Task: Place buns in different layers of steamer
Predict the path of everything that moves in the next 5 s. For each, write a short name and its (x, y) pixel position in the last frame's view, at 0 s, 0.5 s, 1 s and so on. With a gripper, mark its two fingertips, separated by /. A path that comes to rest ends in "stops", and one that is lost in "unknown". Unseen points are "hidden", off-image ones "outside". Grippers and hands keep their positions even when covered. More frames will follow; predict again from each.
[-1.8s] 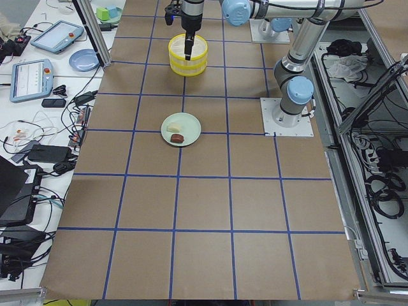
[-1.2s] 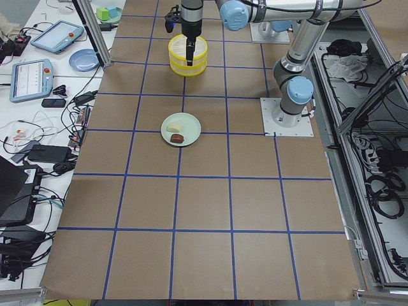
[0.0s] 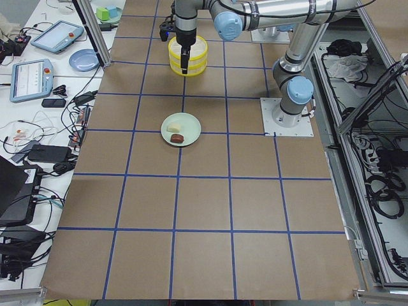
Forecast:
white bun: (174, 128) (174, 128) (174, 128) (174, 128) (174, 128) (174, 128) (174, 128) (174, 125) (173, 102) (171, 79) (174, 66)
yellow steamer layer: (188, 51) (192, 51) (192, 48) (192, 36) (194, 20) (196, 4) (196, 4) (197, 4) (198, 4) (198, 3) hidden
robot's left gripper: (183, 81)/(185, 68) (176, 97)/(179, 84) (168, 111)/(173, 98) (167, 121)/(172, 107) (167, 123)/(173, 109) (169, 128)/(175, 115) (173, 132)/(177, 121) (175, 129)/(177, 126) (170, 116)/(171, 114) (169, 83)/(169, 82) (177, 62)/(177, 61)
robot's right gripper: (194, 41)/(194, 33) (196, 40)/(196, 38) (195, 39)/(195, 38) (189, 24)/(189, 23) (190, 0)/outside outside outside stops

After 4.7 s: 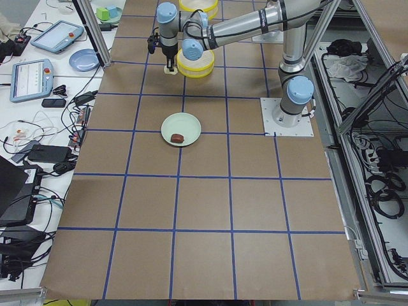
white bun: (171, 70) (176, 64) (182, 58) (187, 52) (189, 55) (190, 58) (190, 58) hidden hidden hidden hidden
yellow steamer layer: (198, 3) hidden hidden hidden hidden hidden hidden hidden hidden (194, 48) (195, 49)
robot's left gripper: (172, 73)/(172, 72) (180, 58)/(180, 57) (188, 54)/(188, 53) (188, 53)/(190, 48) (187, 53)/(190, 41) (189, 51)/(191, 39) (178, 68)/(177, 54) (172, 99)/(173, 85) (173, 122)/(177, 108) (176, 138)/(179, 123) (177, 143)/(180, 129)
robot's right gripper: outside outside outside outside outside outside (195, 11)/(195, 11) (192, 31)/(192, 30) (194, 35)/(194, 34) (195, 38)/(195, 37) (196, 39)/(196, 38)

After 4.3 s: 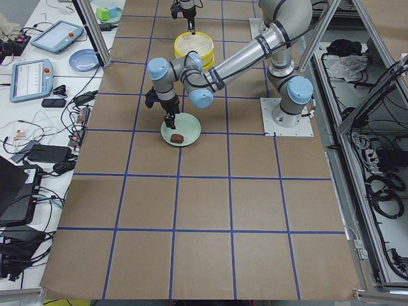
brown bun: (177, 138) (177, 138) (177, 138) (177, 138) (177, 138) (177, 138) (176, 133) (172, 108) (168, 83) (173, 66) (182, 51)
robot's left gripper: (175, 132)/(179, 117) (177, 142)/(180, 127) (176, 144)/(179, 130) (175, 143)/(178, 129) (176, 143)/(179, 128) (177, 142)/(179, 132) (178, 139)/(178, 136) (171, 126)/(171, 124) (166, 91)/(166, 90) (172, 56)/(172, 55) (185, 44)/(185, 43)
robot's right gripper: (195, 37)/(195, 36) (196, 39)/(196, 38) (196, 38)/(196, 37) (195, 38)/(195, 37) (194, 38)/(194, 37) (195, 39)/(195, 38) (195, 39)/(195, 38) (192, 37)/(191, 28) (193, 9)/outside outside outside

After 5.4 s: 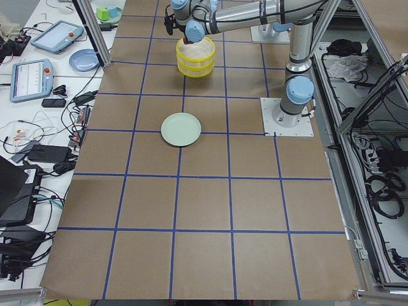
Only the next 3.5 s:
robot's left gripper: (189, 42)/(189, 41) (195, 44)/(192, 34) (196, 47)/(191, 34) (186, 58)/(182, 46) (176, 69)/(175, 56) (182, 58)/(181, 45) (186, 54)/(185, 41) (189, 56)/(190, 43)

